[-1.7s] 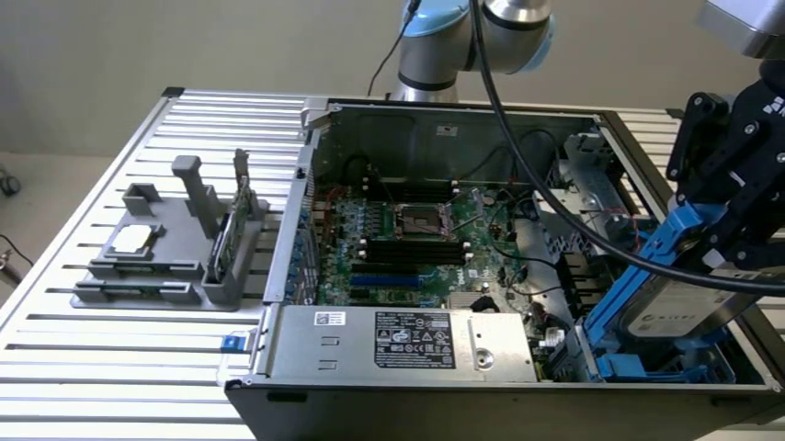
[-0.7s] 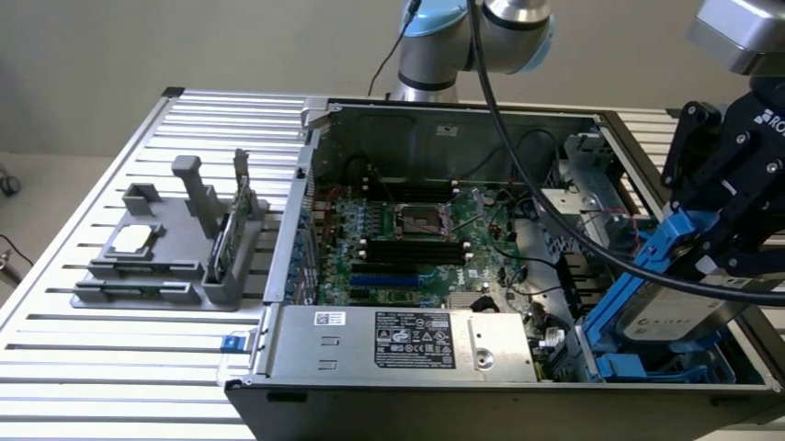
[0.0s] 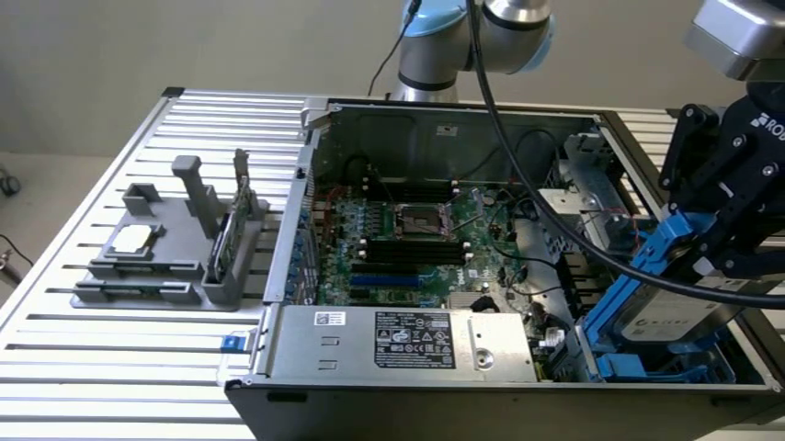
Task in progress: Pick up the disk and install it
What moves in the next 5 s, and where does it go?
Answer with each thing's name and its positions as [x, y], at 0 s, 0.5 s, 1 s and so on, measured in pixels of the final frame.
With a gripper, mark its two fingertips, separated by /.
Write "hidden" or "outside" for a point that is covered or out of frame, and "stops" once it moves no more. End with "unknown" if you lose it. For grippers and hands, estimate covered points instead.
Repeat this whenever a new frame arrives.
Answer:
hard disk in blue caddy: [676, 292] [675, 293] [675, 294] [675, 293] [676, 292] [676, 292] [676, 292] [676, 292] [676, 292] [676, 292] [663, 308]

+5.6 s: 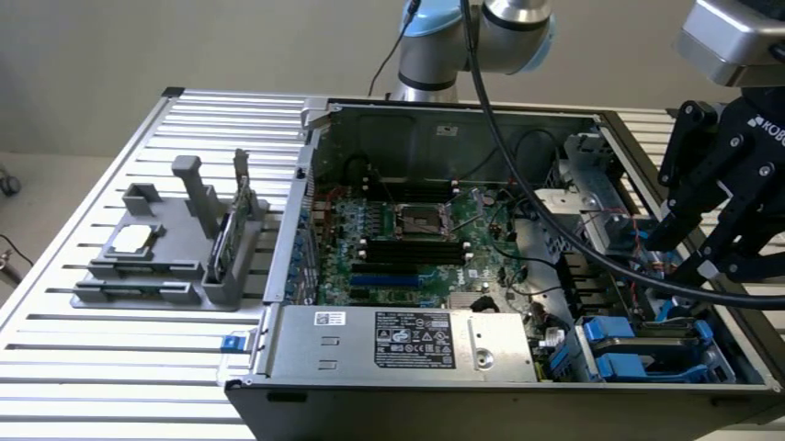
gripper: [654, 255]/[674, 289] [654, 255]/[675, 289] [659, 264]/[669, 281] [660, 273]/[667, 283] [659, 281]/[665, 291] [655, 286]/[661, 296] [650, 290]/[656, 301] [646, 296]/[651, 306] [642, 302]/[648, 312] [642, 307]/[648, 317] [644, 312]/[650, 322]

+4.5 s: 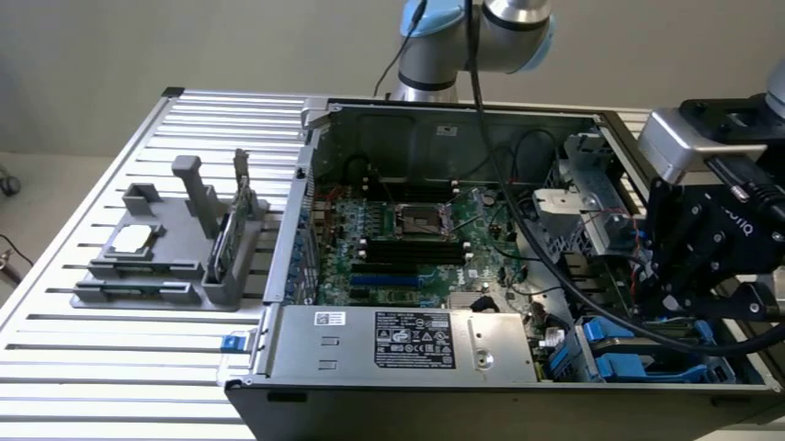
gripper: [642, 307]/[648, 317] [644, 312]/[650, 322] [644, 318]/[650, 327] [641, 323]/[646, 333] [639, 326]/[644, 336] [638, 328]/[643, 337] [637, 331]/[642, 341] [645, 324]/[650, 333] [658, 311]/[664, 321] [672, 297]/[679, 307] [680, 290]/[687, 300]

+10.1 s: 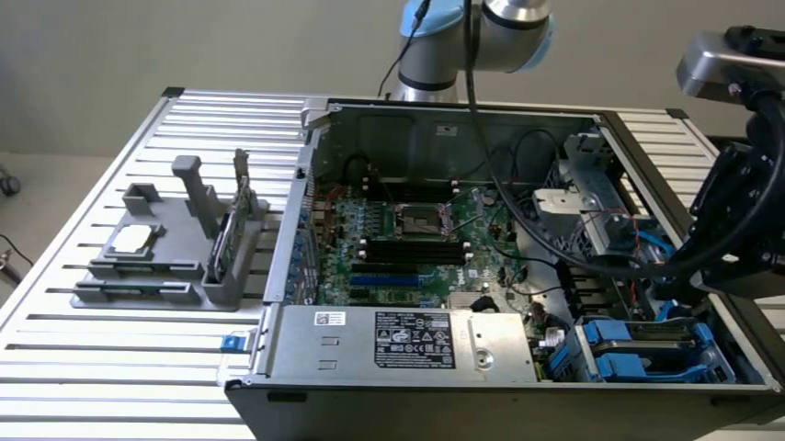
gripper: [672, 279]/[675, 302] [673, 279]/[672, 300] [673, 279]/[670, 299] [673, 278]/[668, 297] [674, 278]/[665, 295] [674, 278]/[663, 293] [675, 277]/[661, 291] [676, 277]/[659, 289] [676, 277]/[658, 287] stops

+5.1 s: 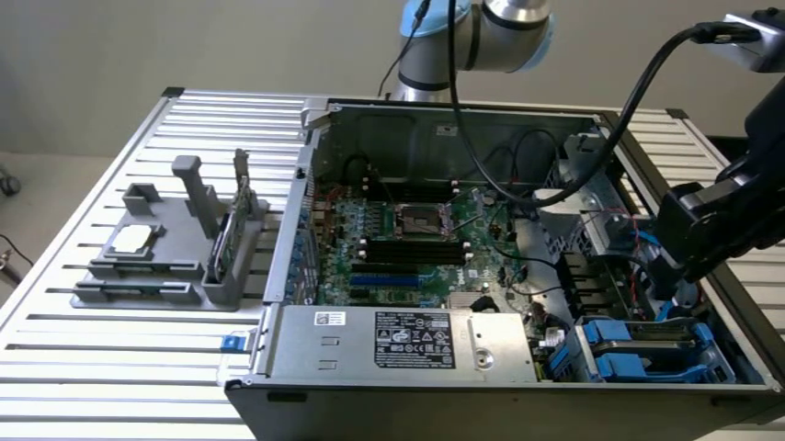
gripper: [678, 277]/[655, 282] [679, 277]/[654, 280] [679, 277]/[654, 278] [680, 278]/[653, 276] [681, 278]/[653, 274] [682, 279]/[653, 273] [683, 279]/[654, 272] [683, 279]/[660, 272] [683, 278]/[665, 273] [686, 278]/[668, 272] [690, 278]/[671, 272]

